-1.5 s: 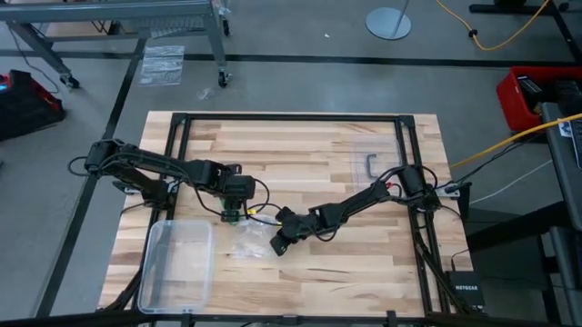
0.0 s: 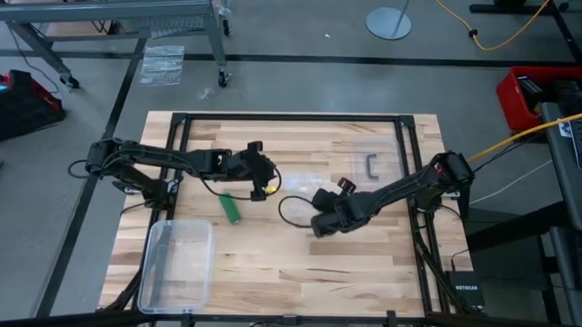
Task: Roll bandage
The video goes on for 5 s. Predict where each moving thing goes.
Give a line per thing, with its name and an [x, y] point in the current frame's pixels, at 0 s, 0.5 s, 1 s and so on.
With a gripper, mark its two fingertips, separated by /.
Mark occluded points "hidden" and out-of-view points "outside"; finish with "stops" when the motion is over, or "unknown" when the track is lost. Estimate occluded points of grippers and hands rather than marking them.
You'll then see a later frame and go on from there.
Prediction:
clear plastic bag: [305, 194] [302, 190] [300, 187] [299, 187] [299, 187] [294, 187] [290, 187] [288, 188] stops
robot's left gripper: [277, 165]/[277, 173] [283, 177]/[282, 186] [284, 177]/[282, 186] [283, 172]/[282, 181] [282, 176]/[281, 185] [281, 180]/[281, 180] [275, 178]/[275, 178] stops
robot's right gripper: [324, 198]/[324, 198] [322, 191]/[322, 191] [316, 186]/[316, 186] [317, 186]/[317, 186] [316, 182]/[316, 182] [316, 177]/[316, 177] [318, 167]/[320, 166] [313, 164]/[316, 162] [310, 172]/[313, 169] [304, 177]/[307, 174] [303, 176]/[306, 173]

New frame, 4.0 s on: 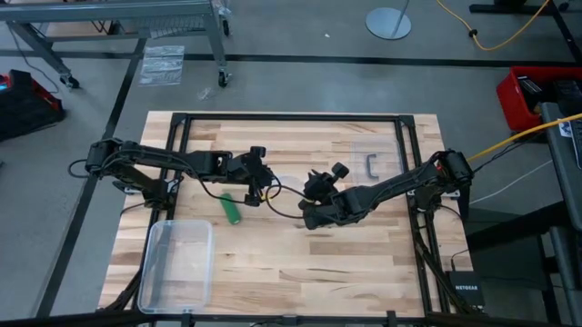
robot's right gripper: [310, 172]/[313, 169] [304, 177]/[307, 174] [303, 176]/[306, 173] [300, 176]/[302, 173] [301, 181]/[305, 176] [303, 186]/[310, 177] [303, 179]/[310, 170] [294, 176]/[300, 167] [289, 181]/[294, 172] [286, 185]/[292, 176] [285, 181]/[288, 174]

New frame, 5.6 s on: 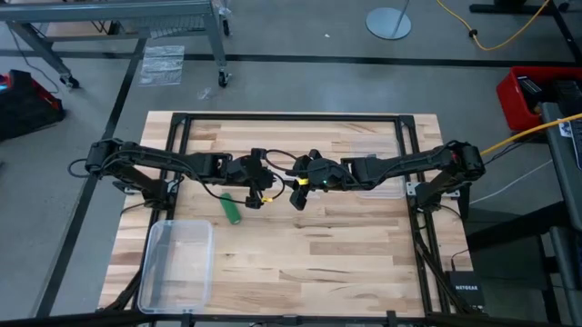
clear plastic bag: [288, 184] [288, 184] [289, 185] [291, 186] [292, 186] [295, 189] [298, 192] stops
robot's left gripper: [275, 179]/[275, 179] [276, 179]/[276, 179] [276, 179]/[276, 179] [276, 179]/[276, 179] [276, 179]/[276, 179] [277, 175]/[276, 183] [283, 176]/[283, 184] [287, 180]/[286, 185] [286, 182]/[286, 183] [286, 183]/[285, 183] [282, 184]/[282, 185]

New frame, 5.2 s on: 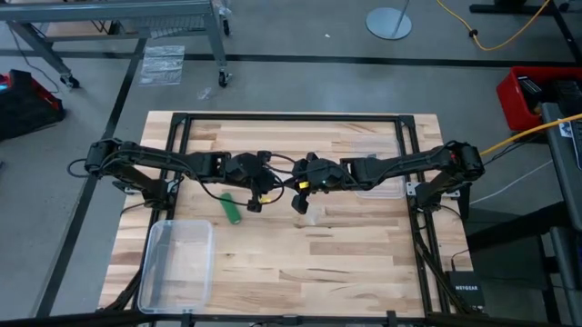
robot's left gripper: [280, 185]/[280, 185] [279, 186]/[279, 187] [279, 183]/[278, 191] [279, 182]/[278, 192] [280, 182]/[279, 191] [280, 184]/[280, 188] [272, 189]/[272, 189] [264, 190]/[264, 191] [264, 190]/[264, 192] [271, 185]/[270, 193] [283, 189]/[283, 191]

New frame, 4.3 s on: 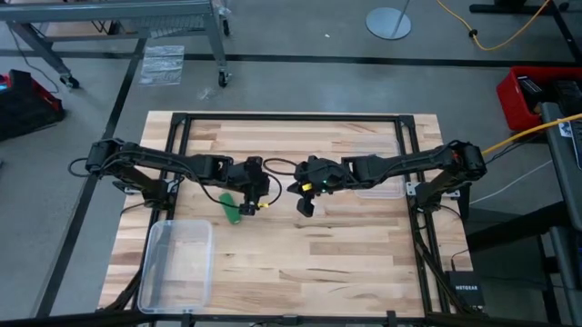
robot's left gripper: [269, 186]/[268, 193] [280, 188]/[280, 192] [286, 191]/[286, 191] [286, 191]/[286, 191] [286, 193]/[286, 193] [286, 193]/[286, 194] [284, 194]/[284, 194] [282, 195]/[282, 195] [282, 194]/[282, 194] [282, 197]/[282, 197] [282, 200]/[282, 200]

